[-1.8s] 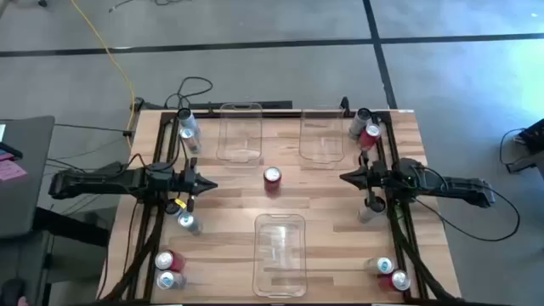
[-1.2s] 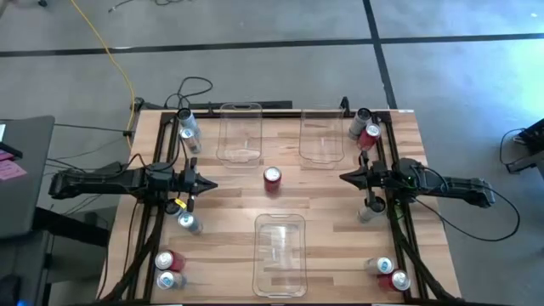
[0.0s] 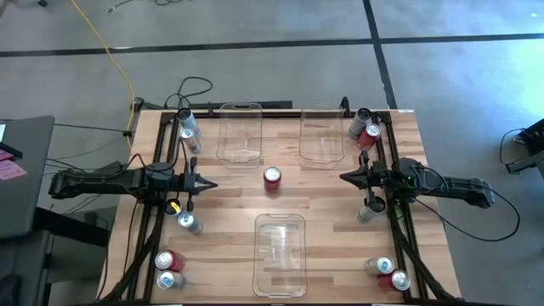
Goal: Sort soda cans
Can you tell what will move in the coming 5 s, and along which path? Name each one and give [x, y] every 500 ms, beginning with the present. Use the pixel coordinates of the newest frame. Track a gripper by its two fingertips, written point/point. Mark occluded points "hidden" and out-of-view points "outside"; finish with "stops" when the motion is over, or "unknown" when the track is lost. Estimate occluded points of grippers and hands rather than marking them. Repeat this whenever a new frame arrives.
robot's left gripper: [218, 185]/[218, 186] [216, 168]/[216, 168] [210, 152]/[210, 152] [209, 148]/[210, 148] [203, 135]/[204, 139] [213, 129]/[218, 139] [224, 124]/[230, 134] [221, 119]/[227, 128] [216, 115]/[222, 124] stops
robot's right gripper: [340, 177]/[340, 177] [350, 168]/[350, 167] [354, 152]/[354, 151] [352, 142]/[352, 141] [352, 147]/[354, 137] [357, 170]/[363, 162] [369, 178]/[380, 168] [364, 143]/[378, 132] [366, 118]/[381, 111] [364, 133]/[379, 127] [363, 135]/[378, 129]

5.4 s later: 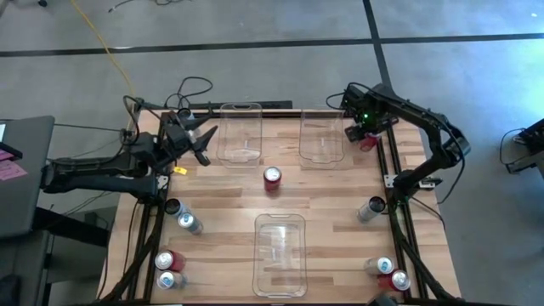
red soda can: [370, 139] [366, 143] [366, 149] [366, 149] [366, 149] [366, 149] [363, 149] [359, 150] [350, 142] [335, 123] [320, 113]
robot's right gripper: [362, 140]/[377, 134] [354, 146]/[368, 140] [355, 144]/[370, 139] [366, 146]/[382, 143] [364, 142]/[379, 139] [362, 151]/[380, 147] [355, 147]/[371, 142] [354, 152]/[367, 147] [348, 145]/[362, 138] [327, 119]/[340, 111] [317, 118]/[329, 110]

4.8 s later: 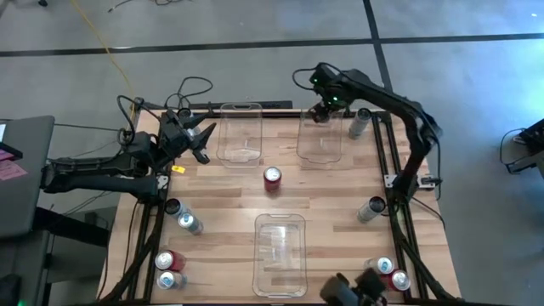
red soda can: [323, 111] [316, 116] [312, 119] stops
red soda can: [272, 179] [272, 179] [272, 179] [272, 179] [272, 179] [272, 179] [272, 179] [272, 179] [272, 179] [283, 179] [306, 156]
robot's left gripper: [209, 114]/[216, 123] [209, 113]/[216, 123] [209, 113]/[216, 123] [209, 114]/[216, 123] [213, 118]/[219, 127] [218, 126]/[223, 136] stops
robot's right gripper: [321, 114]/[333, 105] [311, 121]/[322, 113] [307, 121]/[319, 111] [307, 121]/[322, 110] [308, 117]/[324, 104] [283, 169]/[286, 147] [270, 182]/[271, 161] [270, 185]/[272, 166] [271, 185]/[273, 171] [283, 186]/[284, 172] [305, 166]/[309, 150]

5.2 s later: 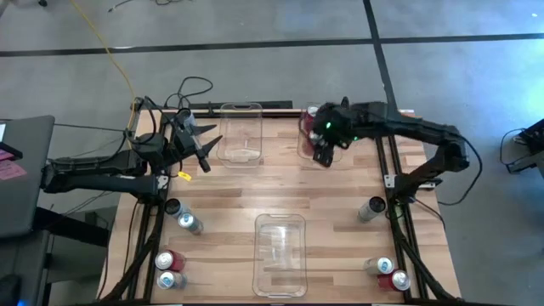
red soda can: [316, 140] [330, 110] [330, 114] [330, 117] [326, 120] stops
robot's left gripper: [217, 125]/[222, 135] [217, 125]/[222, 135] [217, 125]/[222, 135] [217, 125]/[222, 134] [217, 125]/[222, 134] [217, 124]/[222, 134] [216, 123]/[222, 133] [216, 123]/[222, 133] [216, 123]/[222, 132] [221, 128]/[226, 138] [228, 126]/[233, 136]
robot's right gripper: [312, 149]/[319, 134] [326, 115]/[338, 105] [328, 120]/[339, 112] [326, 120]/[338, 113] [320, 124]/[332, 116] [320, 118]/[335, 109] [318, 116]/[333, 105] [310, 141]/[323, 127] [301, 165]/[309, 146] [310, 184]/[317, 163] [324, 194]/[332, 175]

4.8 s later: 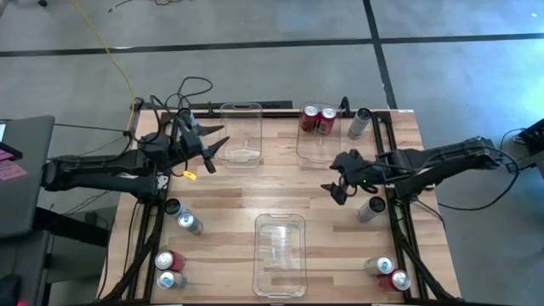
silver and blue can: [379, 266] [379, 266] [379, 266] [379, 266] hidden hidden hidden [361, 253] [344, 231] [310, 220] [296, 221]
robot's right gripper: [321, 187]/[330, 169] [338, 218]/[340, 200] [377, 259]/[388, 245] [376, 260]/[392, 247] [374, 269]/[393, 257] [373, 273]/[391, 260] [374, 268]/[384, 259] [359, 259]/[367, 249] [346, 232]/[352, 221] [319, 221]/[323, 210] [304, 223]/[306, 210]

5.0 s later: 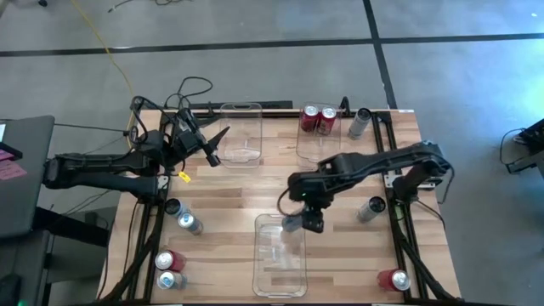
silver and blue can: [296, 221] [291, 232] [291, 228] hidden hidden [293, 225] stops
robot's left gripper: [223, 116]/[229, 126] [223, 117]/[229, 127] [224, 117]/[230, 127] [224, 117]/[230, 127] [224, 117]/[230, 127] [220, 117]/[226, 127] [214, 126]/[219, 136] [205, 124]/[214, 133] [186, 125]/[200, 133] [178, 130]/[194, 136] [177, 128]/[197, 135]
robot's right gripper: [304, 223]/[306, 210] [298, 234]/[298, 220] [291, 228]/[291, 213] [296, 230]/[296, 216] [295, 230]/[296, 213] [296, 230]/[297, 211] [304, 197]/[307, 175] [316, 183]/[326, 165] [330, 154]/[343, 141] [332, 155]/[344, 140] [332, 158]/[344, 143]

